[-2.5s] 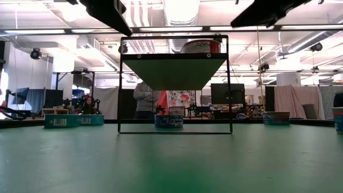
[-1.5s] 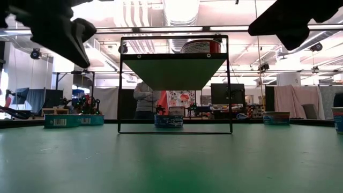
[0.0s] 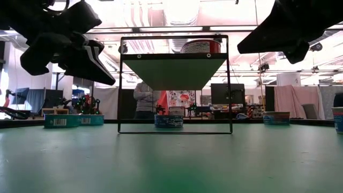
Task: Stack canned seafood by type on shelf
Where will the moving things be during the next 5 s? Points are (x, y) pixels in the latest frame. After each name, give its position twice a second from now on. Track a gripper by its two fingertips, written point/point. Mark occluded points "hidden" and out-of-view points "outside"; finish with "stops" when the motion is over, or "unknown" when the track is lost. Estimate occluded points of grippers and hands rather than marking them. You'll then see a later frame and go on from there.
robot's left gripper: (113, 83)/(113, 83) (117, 77)/(117, 77) (119, 75)/(119, 75) (120, 74)/(120, 74) (123, 82)/(123, 82) (114, 84)/(114, 84) (107, 60)/(107, 60) (114, 88)/(114, 88) (128, 101)/(128, 101) (140, 105)/(140, 105) (148, 108)/(148, 108)
robot's right gripper: (238, 50)/(238, 50) (238, 49)/(238, 50) (238, 50)/(238, 50) (238, 50)/(238, 50) (238, 49)/(238, 50) (238, 46)/(239, 46) (234, 25)/(235, 25) (230, 12)/(230, 13) stops

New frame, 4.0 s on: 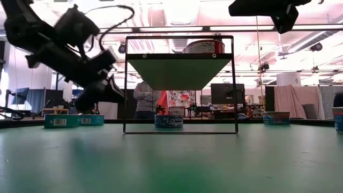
blue tuna can: (169, 121) (169, 121) (169, 121) (169, 121) (169, 121) (169, 121) (169, 121) (169, 121) (168, 121) (164, 121) (158, 121)
robot's left gripper: (128, 101)/(128, 101) (140, 105)/(140, 105) (148, 108)/(148, 108) (150, 108)/(150, 108) (151, 110)/(151, 110) (155, 115)/(155, 115) (156, 111)/(156, 111) (157, 112)/(157, 112) (155, 113)/(155, 113) (147, 112)/(147, 112) (147, 106)/(147, 106)

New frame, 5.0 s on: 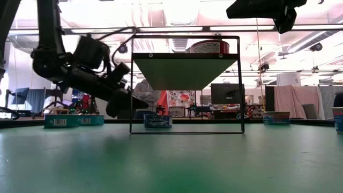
blue tuna can: (158, 121) (154, 121) (150, 121) (148, 121) (152, 121) (139, 112) stops
robot's left gripper: (147, 106)/(147, 106) (148, 114)/(148, 114) (140, 115)/(140, 115) (138, 101)/(138, 101) (144, 115)/(144, 115) (130, 116)/(130, 116) (125, 102)/(125, 102) (132, 90)/(132, 90) (132, 86)/(132, 86) (128, 67)/(128, 67) (125, 70)/(125, 70)
robot's right gripper: (227, 15)/(227, 16) (227, 15)/(227, 16) (227, 15)/(227, 16) (227, 16)/(227, 16) (227, 16)/(227, 16) (227, 16)/(227, 16) (228, 18)/(228, 18) (228, 19)/(228, 19) (228, 18)/(228, 19) (226, 17)/(226, 17) outside

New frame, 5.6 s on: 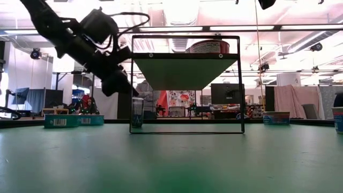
blue tuna can: (137, 113) (136, 113) (140, 113) (148, 113) (152, 113) (154, 113) (154, 113) (154, 113) (150, 110) (137, 97) (130, 76)
robot's left gripper: (137, 94)/(137, 94) (119, 107)/(119, 107) (120, 89)/(120, 89) (131, 84)/(131, 84) (137, 100)/(139, 103) (139, 97)/(144, 101) (146, 107)/(149, 111) (146, 114)/(149, 118) (142, 113)/(144, 116) (128, 95)/(130, 98) (123, 77)/(124, 81)
robot's right gripper: outside outside (208, 1)/(209, 2) (209, 2)/(209, 3) (209, 2)/(209, 3) (209, 3)/(209, 3) stops

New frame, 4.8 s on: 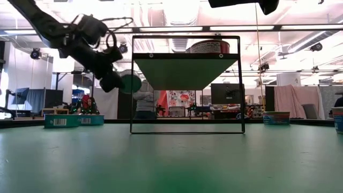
blue tuna can: (129, 82) (131, 67) (133, 47) (143, 21) (150, 11) (152, 14) (158, 11) (163, 8) (165, 5) (165, 4) (170, 5)
robot's left gripper: (121, 82)/(124, 86) (124, 65)/(125, 70) (123, 46)/(125, 53) (136, 24)/(138, 30) (143, 10)/(145, 15) (146, 17)/(147, 22) (145, 12)/(146, 18) (155, 7)/(156, 13) (159, 4)/(160, 9) (157, 6)/(159, 13) (148, 12)/(152, 23)
robot's right gripper: (210, 5)/(210, 6) (210, 5)/(210, 6) outside outside outside outside outside outside outside outside outside

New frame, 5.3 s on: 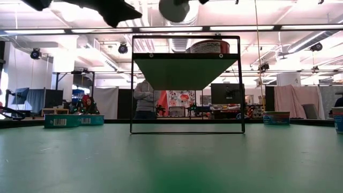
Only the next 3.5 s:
robot's left gripper: (135, 9)/(141, 15) (119, 6)/(125, 8) (116, 11)/(122, 13) (117, 13)/(122, 16) (118, 15)/(123, 18) (135, 12)/(137, 12) (145, 34)/(146, 30) (152, 55)/(154, 54)
robot's right gripper: (176, 4)/(177, 1) (169, 27)/(169, 27) (169, 11)/(169, 11) (170, 11)/(170, 11) (169, 8)/(169, 8) (194, 15)/(194, 15) (208, 37)/(208, 37) (212, 46)/(213, 46)

